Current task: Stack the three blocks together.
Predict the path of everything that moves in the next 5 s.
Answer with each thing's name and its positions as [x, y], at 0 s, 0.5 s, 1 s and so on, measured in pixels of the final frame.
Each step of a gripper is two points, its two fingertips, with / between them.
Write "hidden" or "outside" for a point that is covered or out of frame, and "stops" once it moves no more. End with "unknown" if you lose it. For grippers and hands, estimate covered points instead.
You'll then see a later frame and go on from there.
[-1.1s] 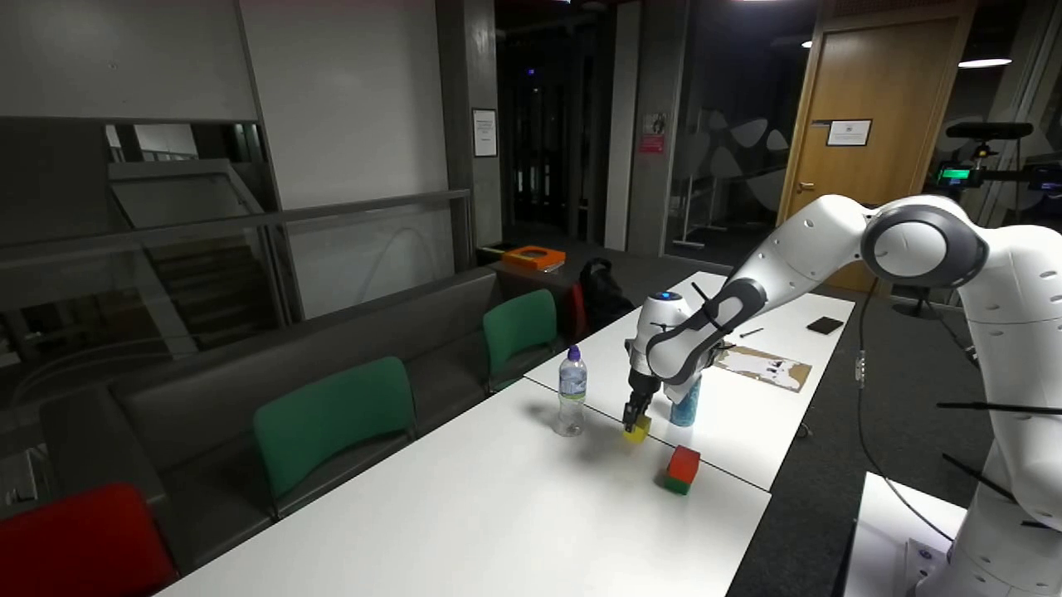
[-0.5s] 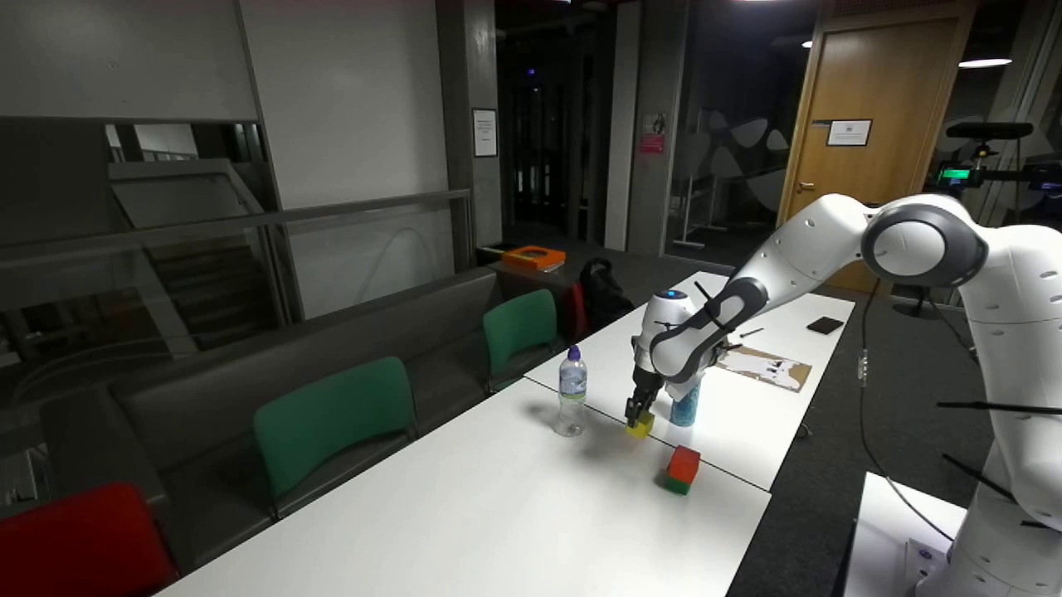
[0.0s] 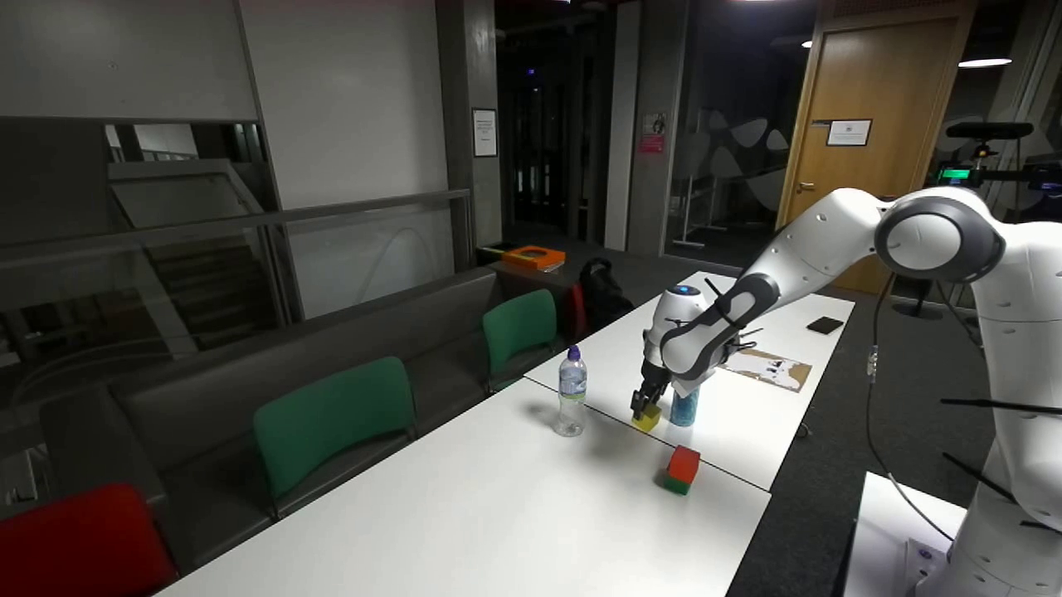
yellow block: [645, 416] [655, 416] [672, 420] [678, 425] [684, 431] [690, 436] [690, 439] [690, 440] [690, 441] [689, 446] [688, 451]
gripper: [648, 410]/[637, 419] [657, 411]/[645, 420] [674, 412]/[664, 423] [677, 398]/[668, 410] [677, 415]/[672, 428] [688, 428]/[684, 441] [688, 430]/[685, 443] [688, 431]/[685, 444] [687, 431]/[684, 445] [686, 438]/[683, 452] [686, 443]/[683, 457]

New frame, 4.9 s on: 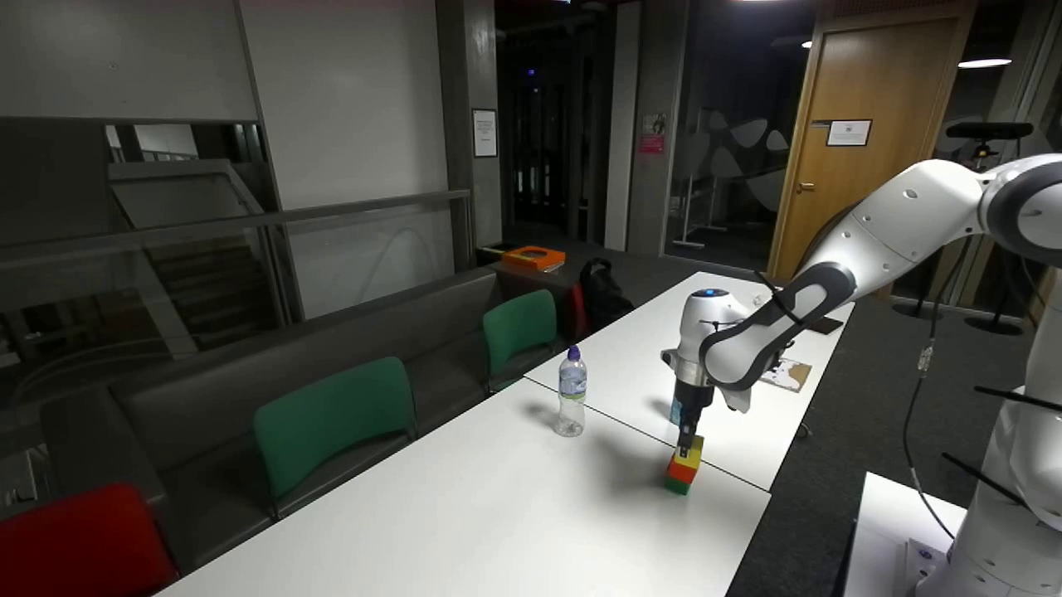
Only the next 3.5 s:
gripper: [686, 442]/[683, 456] [686, 443]/[683, 457] [686, 442]/[682, 456] [686, 442]/[682, 456] [686, 440]/[681, 457] [686, 435]/[679, 457] [689, 421]/[680, 444] [703, 402]/[691, 423]

